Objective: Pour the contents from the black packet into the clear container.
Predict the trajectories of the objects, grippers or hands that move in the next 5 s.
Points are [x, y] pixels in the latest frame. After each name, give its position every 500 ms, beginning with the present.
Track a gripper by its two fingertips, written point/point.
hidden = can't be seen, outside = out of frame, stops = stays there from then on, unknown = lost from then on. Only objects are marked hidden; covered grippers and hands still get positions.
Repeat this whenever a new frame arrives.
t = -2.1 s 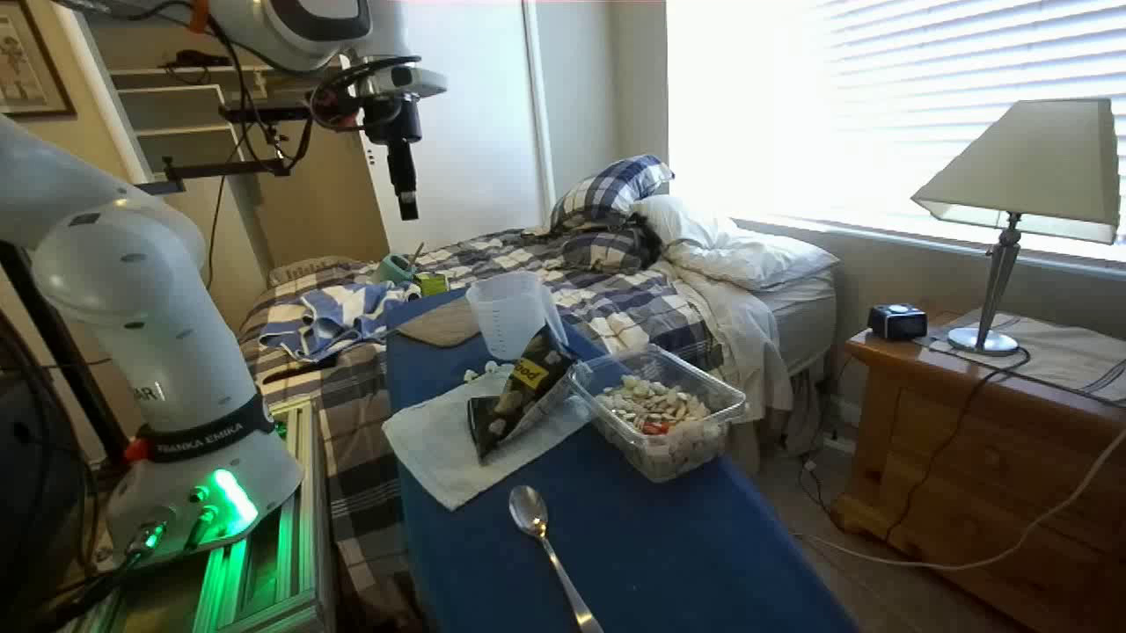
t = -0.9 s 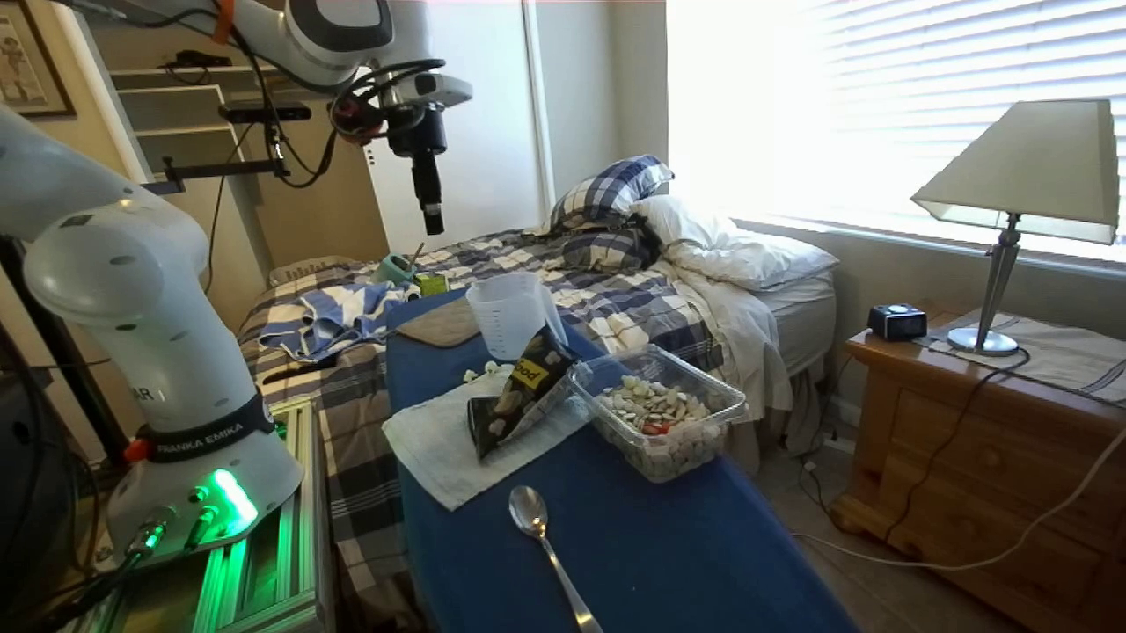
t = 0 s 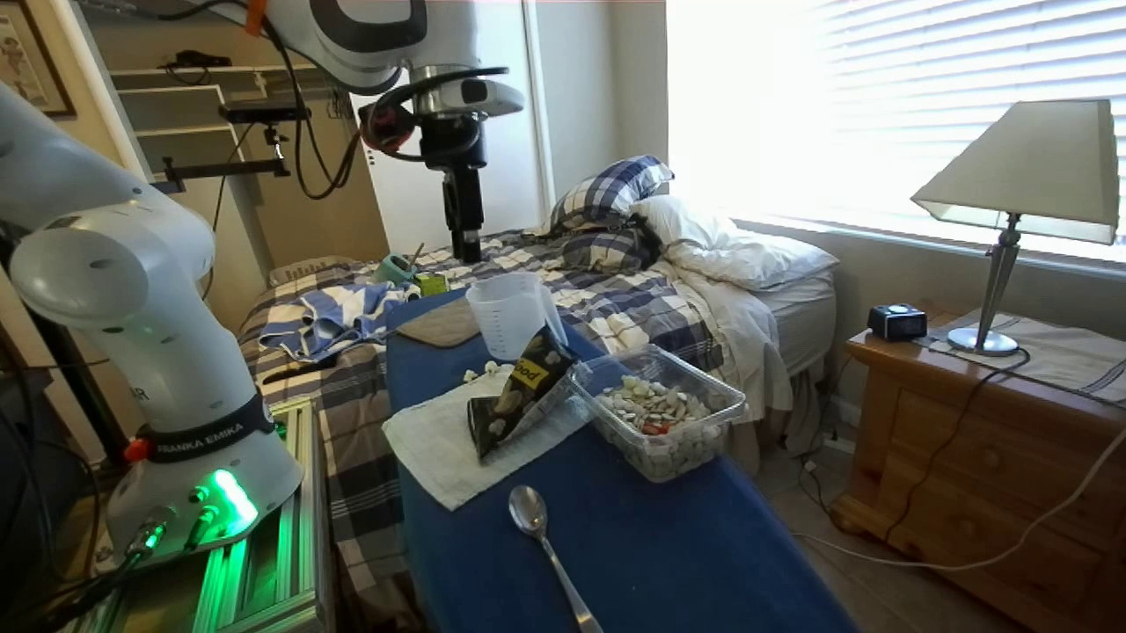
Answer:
black snack packet: [526, 392] [526, 392] [526, 392] [526, 392] [526, 392] [526, 390] [526, 387] [526, 383] [530, 352] [544, 314] [556, 278]
gripper: [473, 261]/[464, 258] [479, 272]/[469, 266] [481, 322]/[472, 304] [490, 357]/[479, 332] [508, 383]/[493, 356] [507, 402]/[497, 381] [508, 405]/[505, 399] [507, 399]/[507, 398] [503, 363]/[503, 363] [517, 322]/[517, 321] [525, 284]/[525, 284]

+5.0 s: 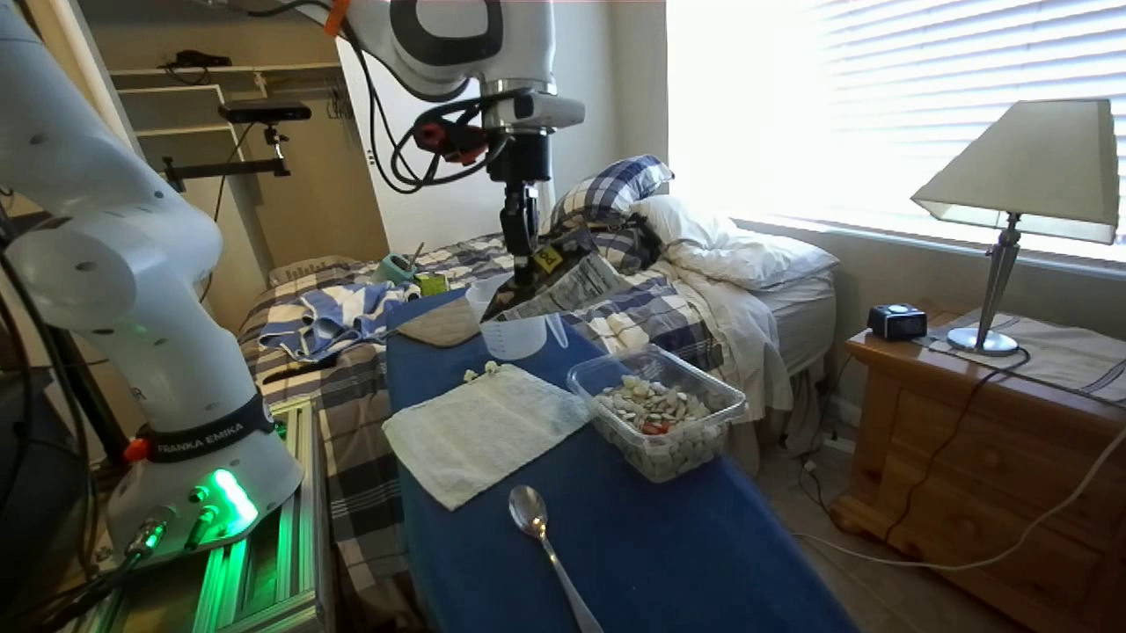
black snack packet: [556, 278] [565, 280] [574, 281] [574, 287] [551, 288] [527, 314] [507, 338] [509, 353] [506, 365] [503, 377] [501, 389]
gripper: [525, 284]/[525, 284] [525, 284]/[526, 284] [542, 280]/[542, 280] [550, 284]/[550, 284] [516, 281]/[516, 281] [473, 302]/[473, 302] [469, 339]/[469, 339] [481, 357]/[480, 356] [486, 370]/[485, 369] [493, 383]/[483, 374] [504, 381]/[482, 360]

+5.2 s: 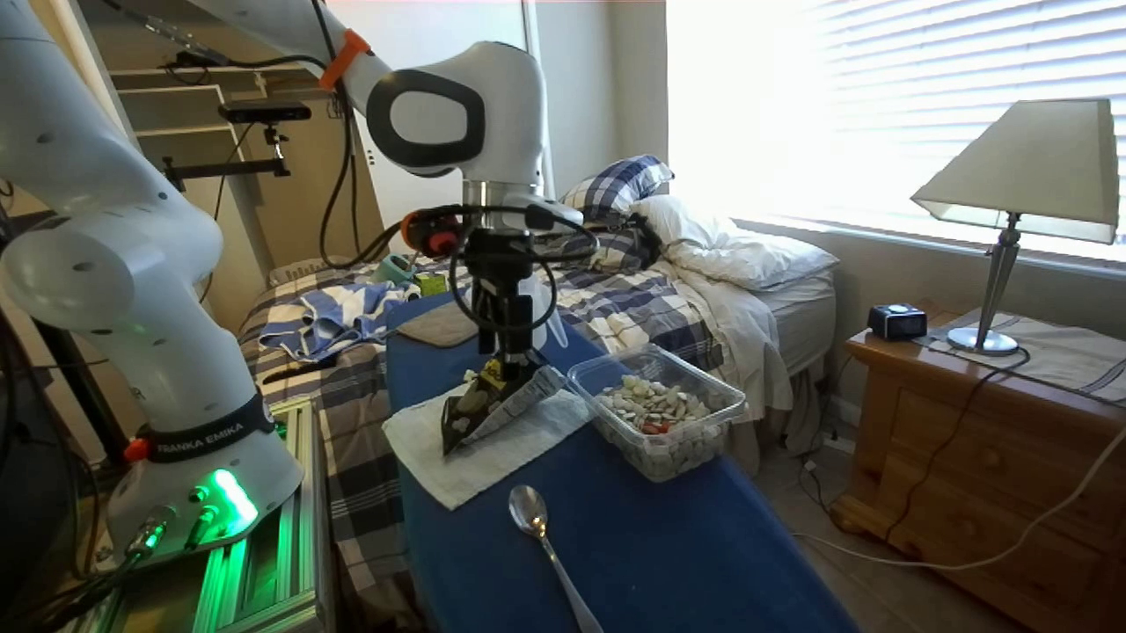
gripper: [509, 378]/[488, 354] [501, 332]/[506, 314] [482, 328]/[517, 310] [460, 341]/[511, 324] [462, 363]/[527, 342] [464, 379]/[534, 360] [458, 390]/[529, 380] [459, 388]/[527, 380] [457, 387]/[522, 381] [488, 380]/[519, 374] [501, 379]/[502, 379]

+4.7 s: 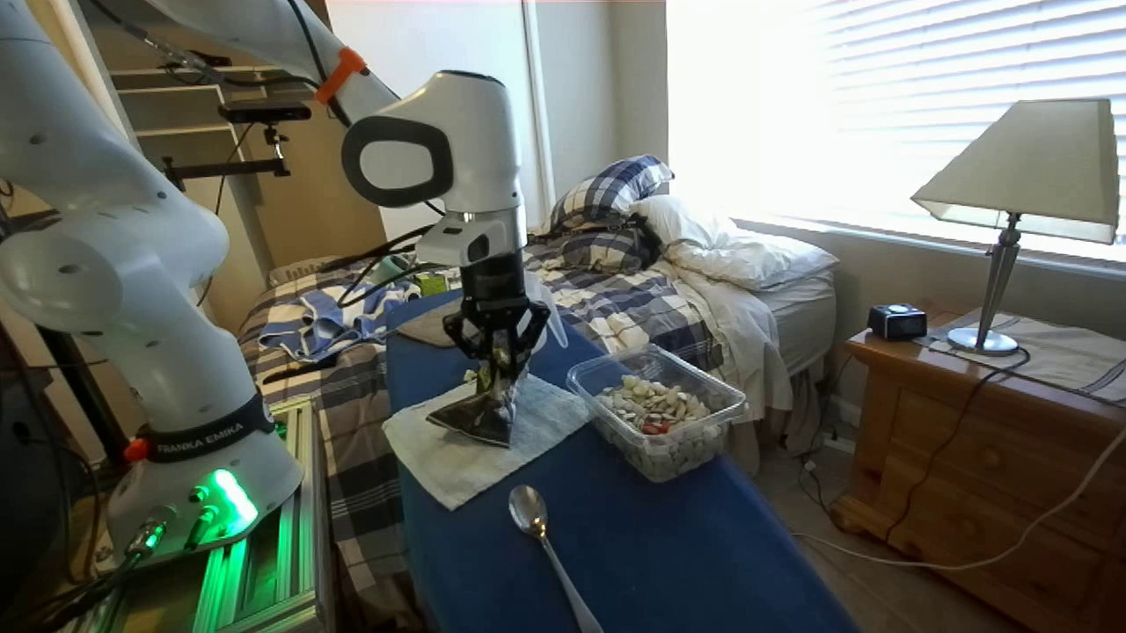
black snack packet: [487, 387] [487, 379] [503, 344] [524, 304] [538, 278] [570, 259] [609, 270] [681, 285] [721, 285] [727, 283] [734, 282]
gripper: [494, 380]/[513, 376] [498, 379]/[498, 379] [505, 334]/[506, 334] [541, 277]/[541, 276] [547, 261]/[547, 261] [575, 237]/[575, 237] [618, 250]/[618, 250] [687, 261]/[687, 261] [722, 256]/[722, 256] [727, 260]/[726, 260] [734, 252]/[734, 252]

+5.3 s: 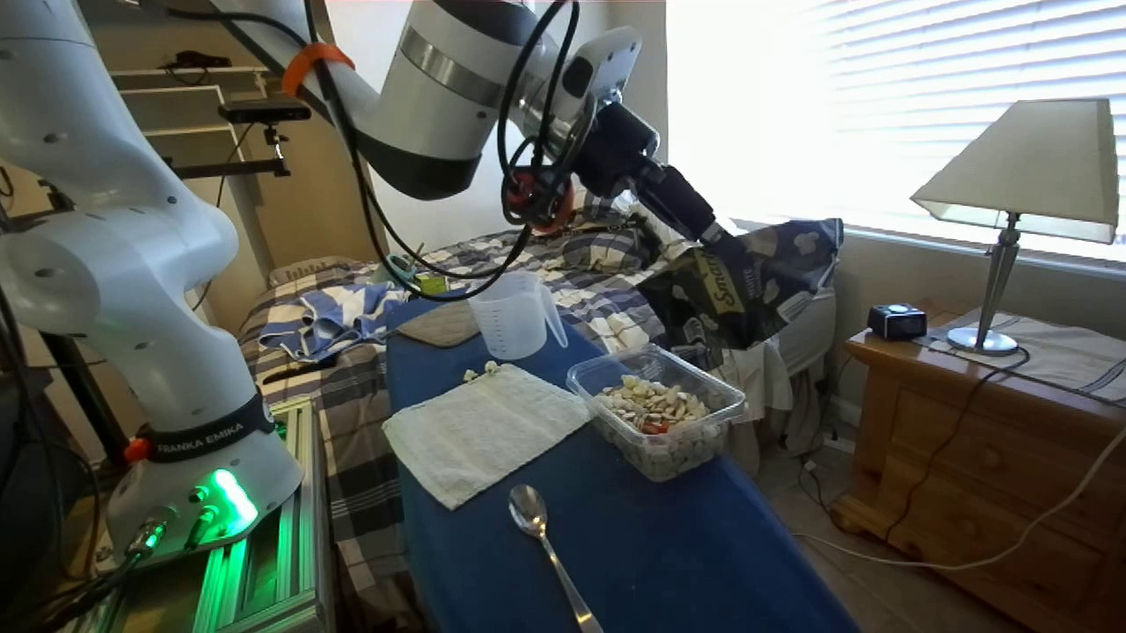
black snack packet: [739, 281] [733, 280] [723, 284] [706, 303] [700, 309] [706, 292] [710, 274] [716, 259] [714, 271] [702, 287] [687, 289]
gripper: [736, 256]/[736, 256] [724, 256]/[724, 256] [715, 262]/[715, 262] [696, 282]/[695, 282] [690, 282]/[690, 282] [705, 262]/[705, 263] [704, 238]/[704, 238] [699, 227]/[699, 228] [703, 252]/[703, 252] [697, 255]/[696, 255] [686, 268]/[686, 268]

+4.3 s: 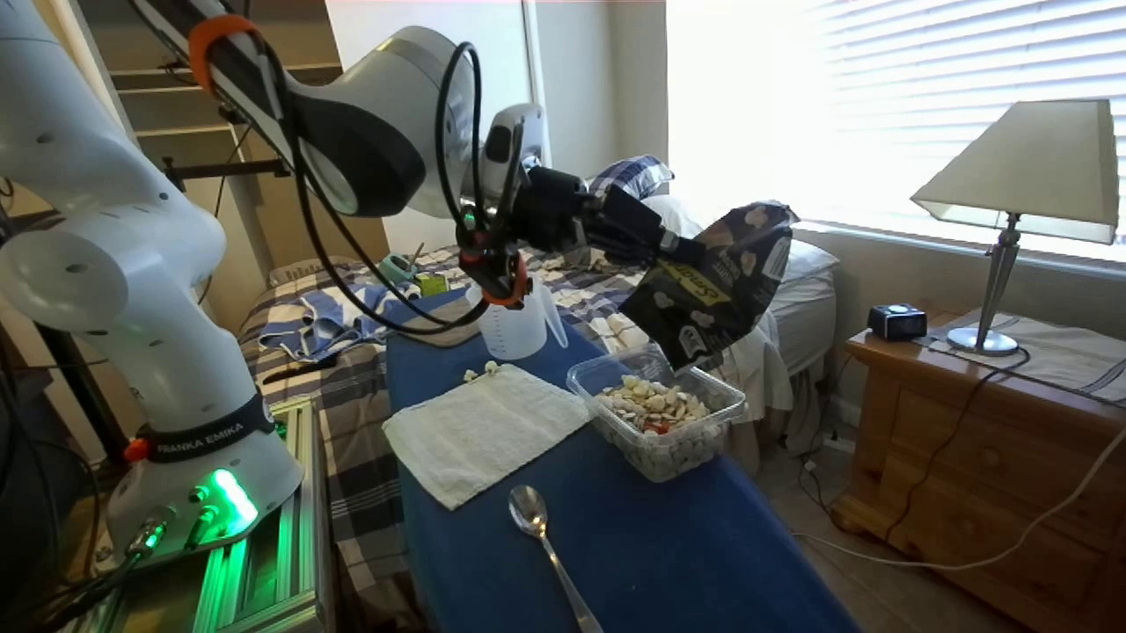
black snack packet: [709, 287] [694, 288] [679, 290] [663, 290] [616, 273] [543, 293] [497, 325] [494, 346] [492, 366] [496, 385] [503, 397]
gripper: [699, 256]/[698, 256] [690, 264]/[690, 265] [687, 262]/[687, 262] [668, 262]/[668, 263] [628, 247]/[628, 248] [558, 272]/[558, 272] [492, 318]/[493, 318] [485, 347]/[486, 346] [493, 357]/[495, 356] [491, 355]/[504, 338] [488, 334]/[504, 309]

